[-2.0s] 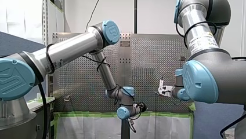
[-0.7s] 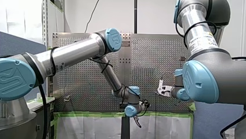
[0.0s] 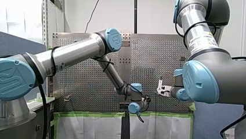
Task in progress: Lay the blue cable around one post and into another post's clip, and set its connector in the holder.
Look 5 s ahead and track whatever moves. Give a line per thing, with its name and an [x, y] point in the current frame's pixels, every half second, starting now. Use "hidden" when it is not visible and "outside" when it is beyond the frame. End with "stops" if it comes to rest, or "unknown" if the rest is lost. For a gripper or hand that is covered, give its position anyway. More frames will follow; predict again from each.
robot's left gripper: [149, 98] [149, 98] [149, 96] [149, 96] [148, 98] [150, 97] [153, 99] [153, 98] [155, 98] [155, 96] [153, 94]
robot's right gripper: [165, 90] [164, 90] [163, 90] [163, 90] [166, 93] [168, 97] [170, 96] [172, 101] [174, 100] [175, 97] [176, 98]

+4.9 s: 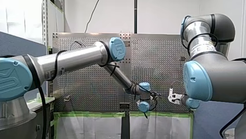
robot's left gripper: [154, 95] [151, 95] [150, 97] [148, 97] [147, 97] [144, 97] [144, 97] [144, 97] [151, 97] [155, 92] [153, 96]
robot's right gripper: [176, 97] [176, 98] [177, 97] [178, 95] [179, 94] [179, 93] [180, 92] [181, 93] stops

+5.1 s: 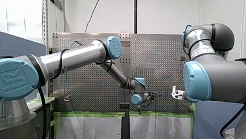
robot's left gripper: [153, 96] [156, 96] [156, 98] [156, 97] [156, 95] [157, 87] [155, 82] [143, 74] [140, 69] [135, 65] [130, 62]

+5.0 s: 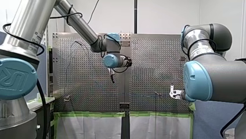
blue cable with connector: [101, 83] [101, 83] [101, 83] [101, 82] [102, 81] [104, 78] [106, 74] [107, 73] stops
robot's left gripper: [130, 62] [125, 58] [120, 60] [115, 70] [112, 75] stops
robot's right gripper: [177, 94] [177, 94] [177, 94] [175, 87] [170, 77] [167, 66] [167, 55] [169, 58] [173, 58] [177, 56] [179, 56]

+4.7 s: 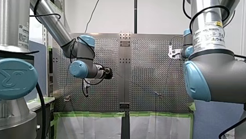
robot's right gripper: [178, 55] [180, 56] [184, 55] [186, 58] stops

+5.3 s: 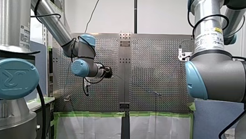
robot's right gripper: [184, 59] [183, 58] [183, 59] [183, 59] [184, 59] [186, 59] [189, 59] [194, 60] [197, 61] [198, 56] [187, 60]

